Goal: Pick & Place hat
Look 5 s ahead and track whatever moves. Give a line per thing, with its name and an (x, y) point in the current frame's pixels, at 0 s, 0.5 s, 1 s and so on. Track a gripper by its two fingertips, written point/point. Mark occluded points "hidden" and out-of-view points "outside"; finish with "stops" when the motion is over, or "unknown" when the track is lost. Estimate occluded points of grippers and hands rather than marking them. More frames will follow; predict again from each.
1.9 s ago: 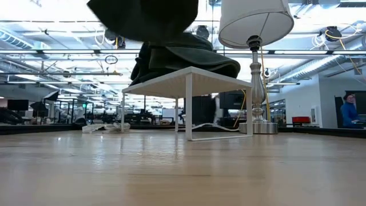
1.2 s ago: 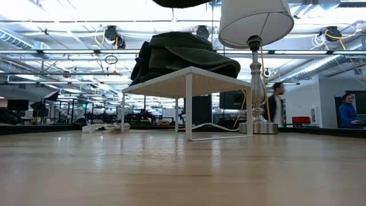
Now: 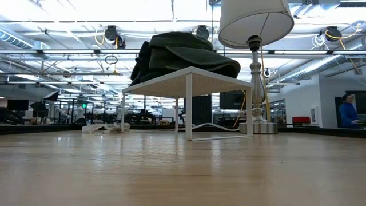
dark green cap: hidden hidden hidden hidden hidden hidden hidden (161, 2) (174, 16) (182, 23) (190, 30)

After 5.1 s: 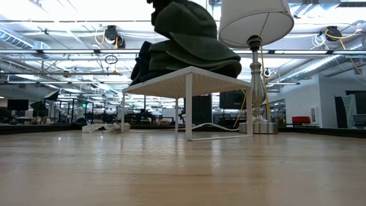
dark green cap: (192, 31) (192, 39) (192, 45) stops
robot's left gripper: (185, 5)/(185, 5) (176, 34)/(176, 34) (179, 51)/(179, 51) (173, 40)/(177, 37) (160, 4)/outside outside (105, 6)/outside (101, 25)/(87, 2) (100, 22)/(87, 2) (98, 30)/(86, 10) (94, 36)/(82, 15)
robot's right gripper: outside outside outside outside outside outside outside outside outside/(323, 9) outside/(328, 9) (351, 5)/(322, 24)

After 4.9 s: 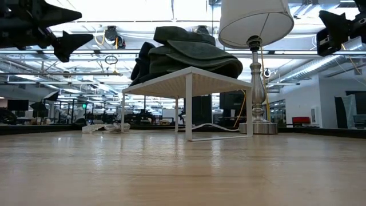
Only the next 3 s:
robot's left gripper: (94, 36)/(82, 15) (96, 40)/(87, 22) (95, 58)/(86, 40) stops
robot's right gripper: (352, 2)/(322, 22) (339, 20)/(316, 36) (340, 29)/(317, 45) (339, 19)/(316, 38) stops

